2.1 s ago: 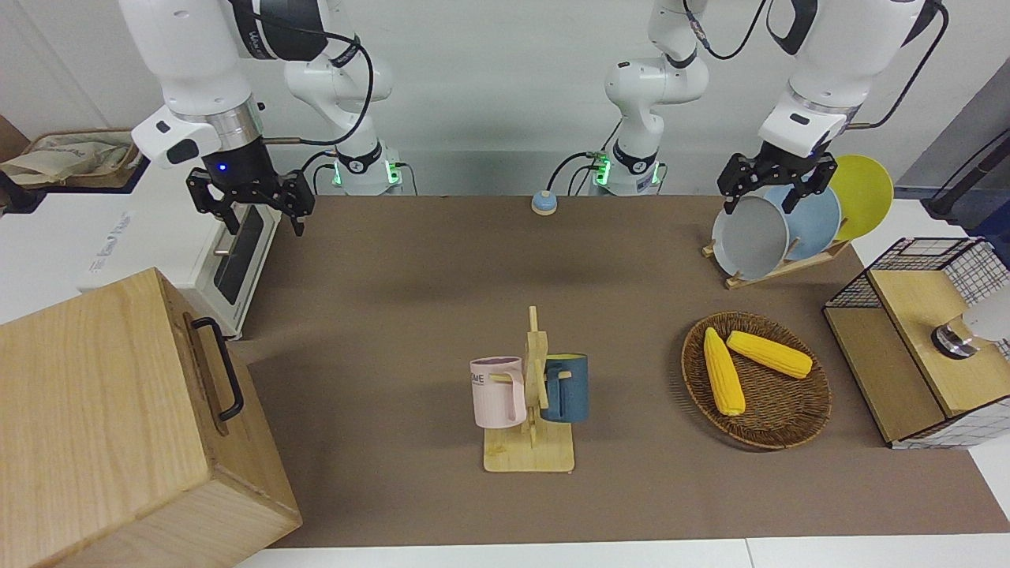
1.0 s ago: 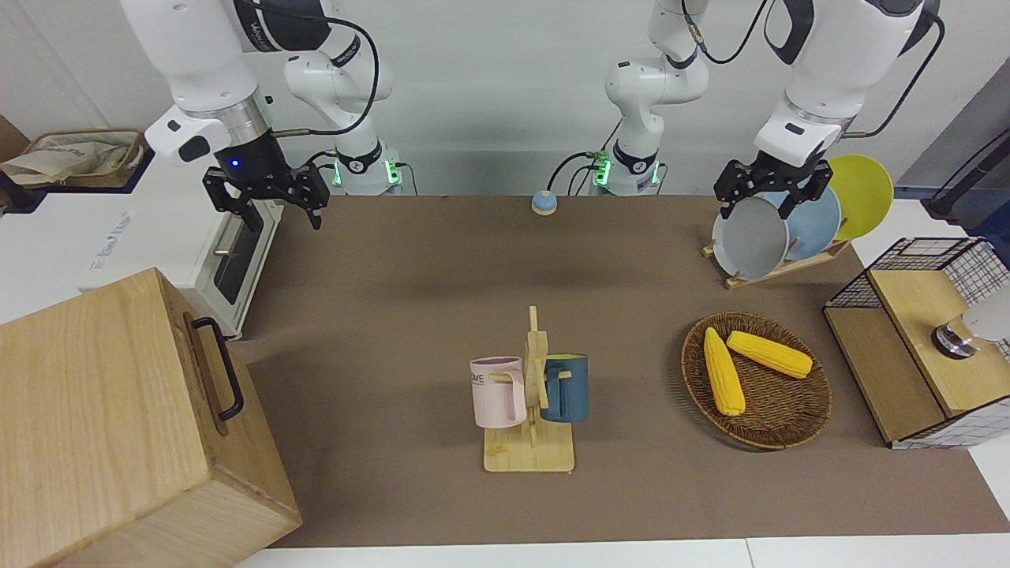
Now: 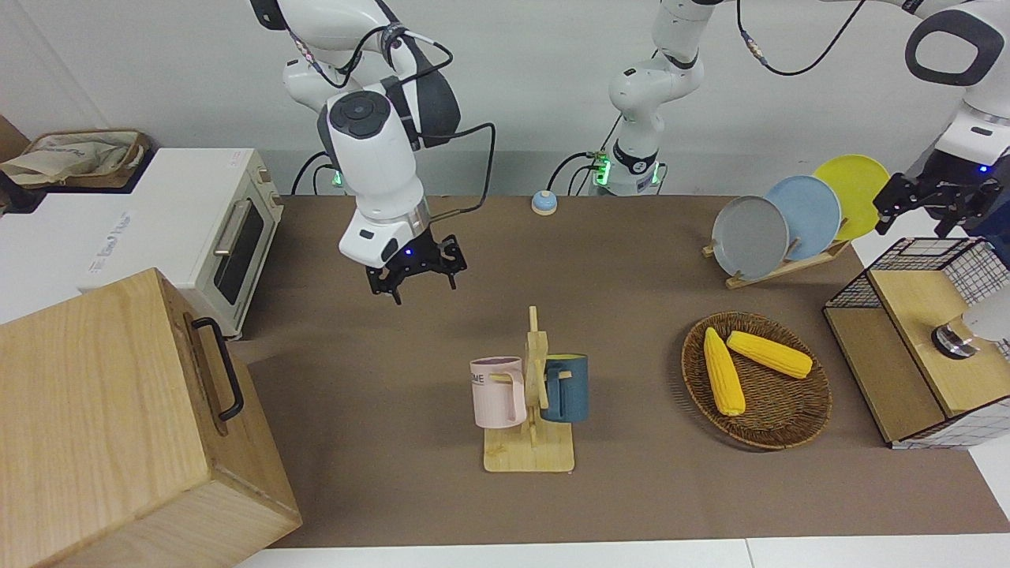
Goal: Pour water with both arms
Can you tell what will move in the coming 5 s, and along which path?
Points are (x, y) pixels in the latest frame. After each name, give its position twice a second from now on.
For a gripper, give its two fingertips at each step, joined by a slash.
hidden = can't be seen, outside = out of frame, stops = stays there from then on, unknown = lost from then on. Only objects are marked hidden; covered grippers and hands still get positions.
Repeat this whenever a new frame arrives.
pink mug: (499, 391) (499, 391) (499, 391) (499, 391) (498, 391) (491, 392) (468, 392) (451, 361) (435, 331) (437, 301) (507, 285)
white bottle with metal cap: (989, 319) (989, 319) (989, 319) (989, 319) (990, 319) (995, 318) (1002, 311) (981, 281) (961, 250) (922, 224) (825, 219)
left gripper: (398, 305)/(454, 289) (426, 346)/(481, 327) (445, 379)/(496, 359) (450, 387)/(486, 370) (465, 387)/(475, 377) (458, 389)/(468, 378) (438, 389)/(448, 378) (424, 358)/(434, 348) (409, 327)/(420, 319) (414, 297)/(425, 290) (486, 280)/(497, 273)
right gripper: (881, 234)/(942, 237) (926, 260)/(983, 262) (958, 290)/(1008, 288) (968, 311)/(1008, 306) (973, 319)/(1008, 313) (981, 323)/(1008, 314) (986, 318)/(1008, 309) (959, 290)/(990, 281) (932, 262)/(972, 253) (889, 238)/(936, 229) (795, 232)/(841, 224)

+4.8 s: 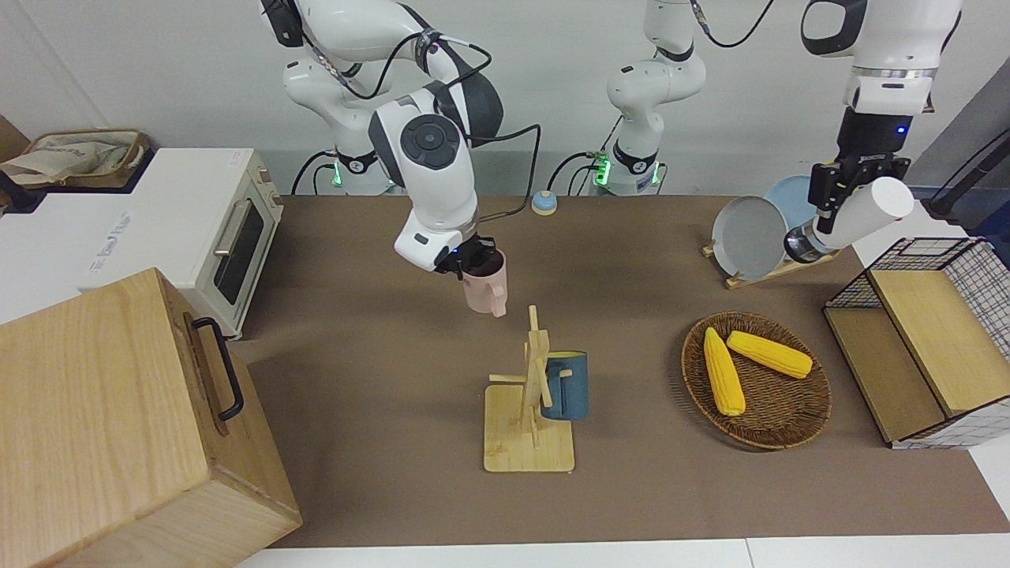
pink mug: (484, 284) (541, 286) (590, 289) (608, 300) stops
white bottle with metal cap: (855, 218) (780, 221) (730, 220) (714, 220) (705, 221) (686, 222) (652, 231) (633, 239) (627, 243) (624, 247) (621, 251)
left gripper: (462, 279)/(473, 273) (520, 280)/(531, 273) (568, 282)/(580, 275) (579, 289)/(600, 287) (563, 280)/(602, 282) (512, 259)/(566, 263) (396, 255)/(455, 259) (303, 245)/(365, 246) (257, 236)/(321, 236) (242, 229)/(307, 229) (247, 224)/(311, 224)
right gripper: (824, 232)/(871, 224) (753, 233)/(795, 225) (705, 230)/(746, 223) (691, 230)/(732, 224) (682, 230)/(723, 224) (664, 230)/(705, 225) (631, 236)/(671, 232) (613, 243)/(653, 239) (605, 245)/(647, 241) (602, 246)/(644, 243) (601, 247)/(639, 246)

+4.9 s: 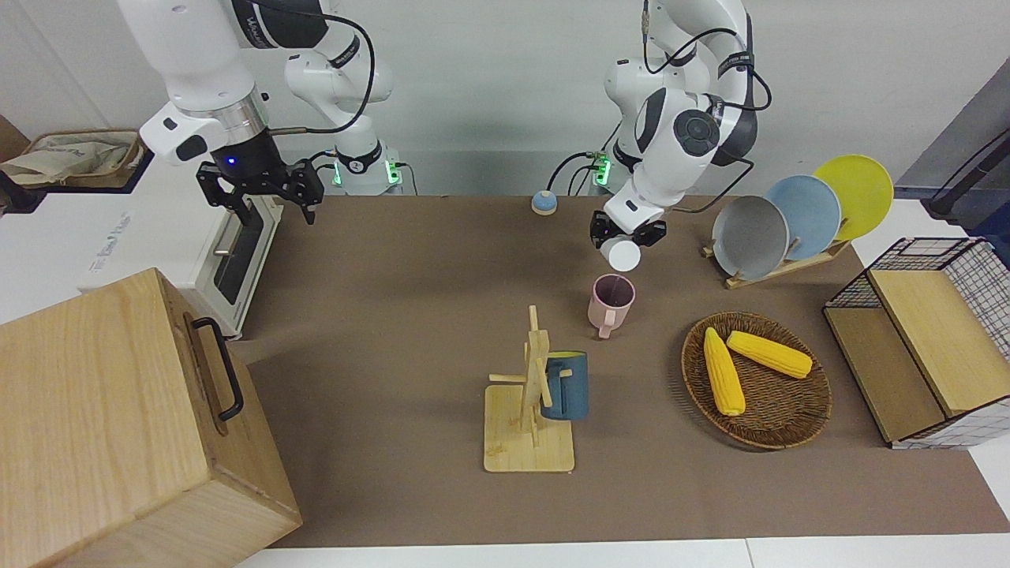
white bottle with metal cap: (620, 251) (622, 250) (623, 249) (625, 250) (625, 250) (624, 250) (623, 249) (623, 246) (622, 244) (624, 241) (644, 240)
right gripper: (601, 248)/(639, 246) (602, 245)/(640, 245) (603, 243)/(641, 245) (604, 243)/(642, 245) (604, 243)/(642, 245) (603, 242)/(641, 245) (603, 242)/(641, 244) (602, 242)/(641, 243) (602, 243)/(642, 242) (603, 243)/(644, 241) (623, 245)/(665, 242)

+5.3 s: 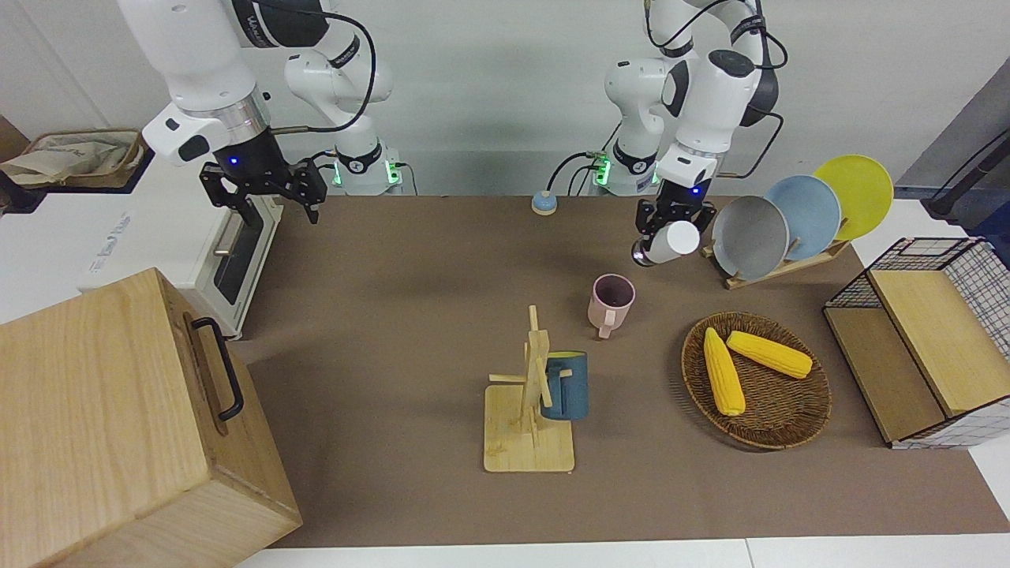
white bottle with metal cap: (668, 243) (783, 236) (909, 248) (987, 265) (1004, 281) (996, 304) (991, 309) stops
right gripper: (645, 248)/(688, 245) (756, 246)/(802, 242) (876, 260)/(923, 252) (967, 274)/(1006, 266) (988, 282)/(1008, 276) (978, 306)/(1008, 298) (976, 311)/(1008, 303) (976, 300)/(1008, 293) (958, 267)/(998, 266) (939, 234)/(988, 240) (903, 213)/(964, 222)

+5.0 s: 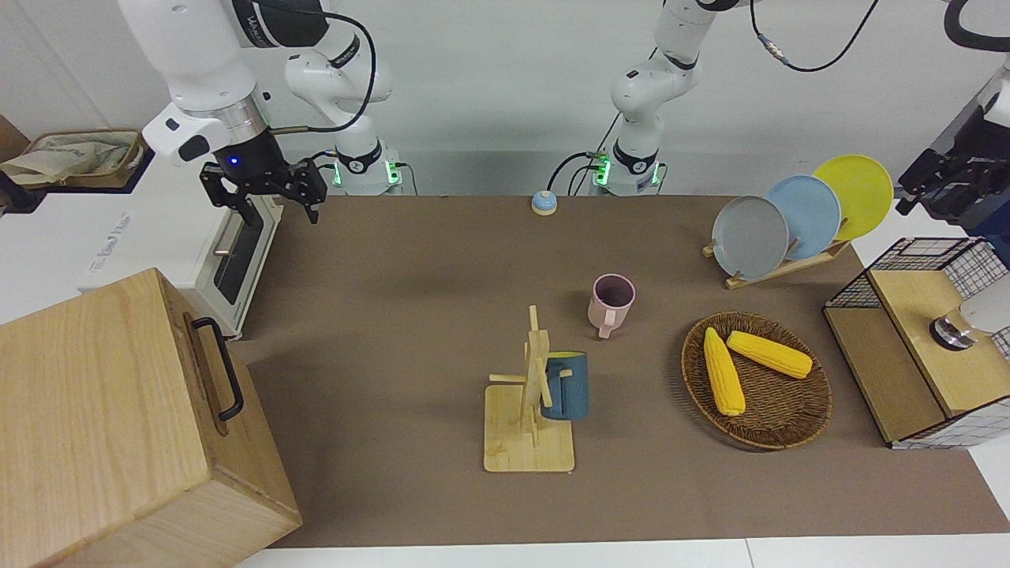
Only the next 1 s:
right gripper: (903, 213)/(964, 222) (817, 214)/(875, 215) (754, 197)/(814, 204)

